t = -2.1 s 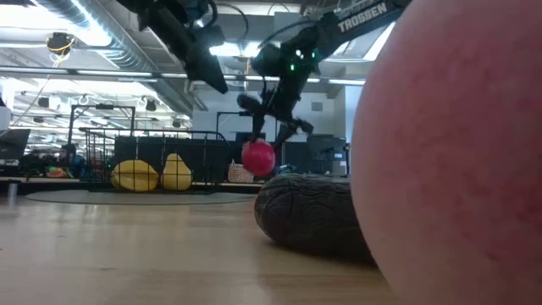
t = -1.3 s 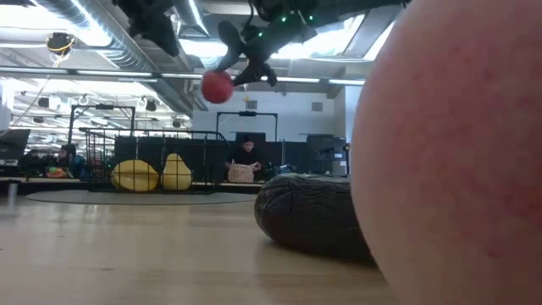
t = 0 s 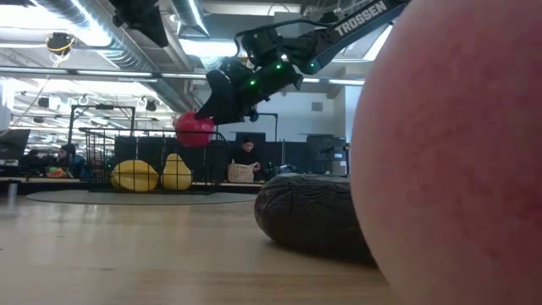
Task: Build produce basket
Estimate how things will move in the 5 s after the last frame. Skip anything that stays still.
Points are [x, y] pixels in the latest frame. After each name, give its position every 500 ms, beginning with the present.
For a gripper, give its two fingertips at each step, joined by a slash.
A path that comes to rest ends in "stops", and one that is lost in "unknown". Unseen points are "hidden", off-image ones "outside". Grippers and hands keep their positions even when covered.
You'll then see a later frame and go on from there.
red pomegranate: [194, 129] [190, 130] [194, 130] [168, 164] [163, 172] stops
robot's left gripper: [166, 43]/[168, 43] [166, 43]/[168, 43] [162, 47]/[164, 47] [162, 48]/[164, 47] [160, 49]/[163, 49] [129, 65]/[131, 62] [72, 57]/[76, 53] [96, 47]/[99, 41] [72, 61]/[78, 55] [40, 53]/[47, 43] outside
robot's right gripper: [196, 117]/[208, 122] [192, 116]/[204, 122] [196, 118]/[209, 123] [189, 112]/[200, 120] [188, 93]/[199, 102] [222, 56]/[227, 70] [272, 37]/[272, 53] [310, 34]/[304, 51] [327, 15]/[319, 32] [332, 7]/[321, 23] outside/[320, 15]

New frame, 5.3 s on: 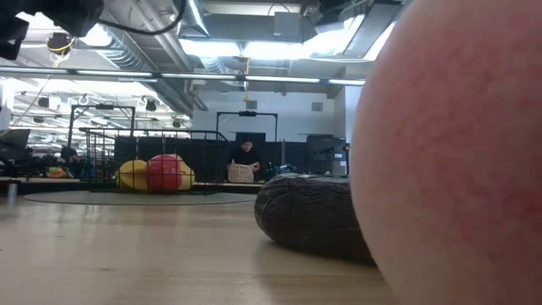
yellow lemon: hidden hidden hidden hidden hidden hidden hidden hidden hidden [57, 122] [154, 81]
robot's left gripper: outside outside outside outside outside outside outside outside outside [50, 114]/[64, 104] [167, 84]/[178, 79]
robot's right gripper: outside/[320, 10] outside/[320, 10] outside/[312, 7] outside/[305, 4] stops

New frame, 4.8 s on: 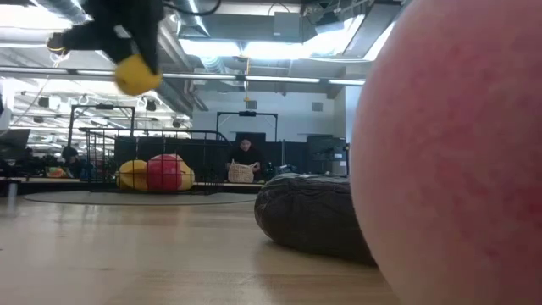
yellow lemon: [138, 75] [179, 91] [191, 111] [203, 131] [200, 140] [194, 144] [197, 144] [198, 144] [195, 145] [192, 147] [197, 159]
robot's left gripper: [145, 81]/[156, 74] [183, 91]/[192, 89] [195, 101]/[203, 98] [206, 131]/[214, 128] [201, 142]/[209, 141] [195, 144]/[205, 143] stops
robot's right gripper: outside/[301, 2] outside/[301, 2] outside outside/[296, 6] outside/[296, 7] outside/[296, 7] outside/[296, 7] outside/[296, 7] [301, 2]/[297, 16] stops

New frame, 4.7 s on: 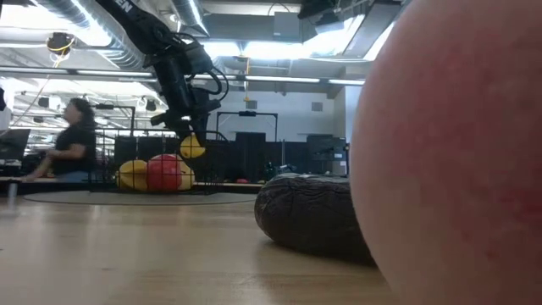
yellow lemon: [192, 147] [201, 170] [207, 180] stops
robot's left gripper: [193, 146]/[203, 145] [198, 146]/[208, 144] [195, 148]/[207, 146] [192, 99]/[202, 94] [193, 73]/[199, 61] [186, 71]/[194, 59] [169, 65]/[175, 53] [138, 57]/[138, 45] [136, 51]/[133, 38] [134, 51]/[127, 39] [133, 52]/[125, 40]
robot's right gripper: [301, 5]/[297, 18] [301, 5]/[298, 18] [301, 5]/[298, 18] [301, 5]/[298, 18] [298, 3]/[295, 16] outside/[299, 18] outside/[306, 22] [286, 14]/[306, 39] outside outside outside

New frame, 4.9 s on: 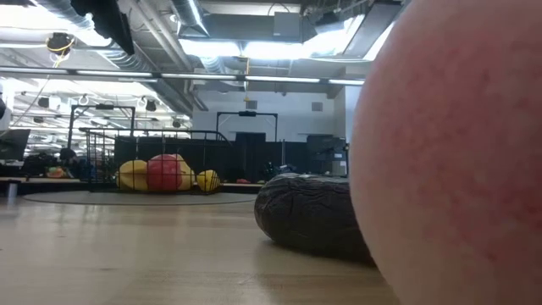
pink peach: [471, 154] [471, 154] [471, 154] [471, 154] [471, 154] [468, 155] [419, 150] [310, 134] [200, 119] [196, 90] [204, 82]
robot's left gripper: [135, 51]/[127, 39] [129, 54]/[121, 42] [129, 54]/[120, 42] [129, 54]/[120, 42] [129, 54]/[120, 42] [129, 54]/[120, 42] [129, 54]/[120, 42] [129, 54]/[120, 42] [129, 54]/[120, 42] [121, 60]/[113, 49] [130, 59]/[125, 51]
robot's right gripper: outside outside outside outside outside outside outside outside outside [201, 14]/[201, 14] [213, 41]/[213, 41]

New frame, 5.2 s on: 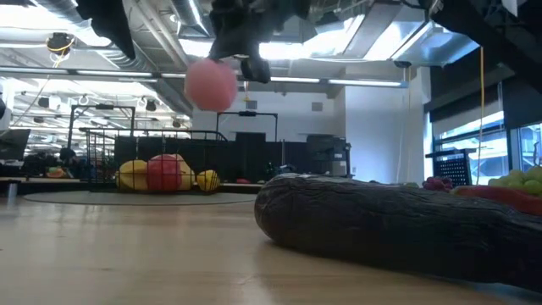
pink peach: [211, 85] [205, 106] [200, 128] [197, 142] [196, 152] [195, 157] [195, 174] stops
robot's left gripper: [137, 56]/[134, 48] [145, 65]/[148, 60] [150, 65]/[154, 61] [147, 68]/[153, 65] [147, 68]/[153, 65] [146, 68]/[153, 65] [145, 69]/[151, 66] [144, 69]/[149, 66] [122, 75]/[129, 71] [101, 77]/[112, 69] [94, 70]/[101, 60]
robot's right gripper: [210, 54]/[210, 54] [201, 50]/[201, 50] [195, 106]/[195, 106] [191, 134]/[191, 134] [191, 134]/[191, 134] [191, 135]/[191, 135] [185, 122]/[187, 127] [186, 112]/[188, 117] [208, 71]/[209, 74] [248, 57]/[249, 60] [306, 59]/[310, 62]

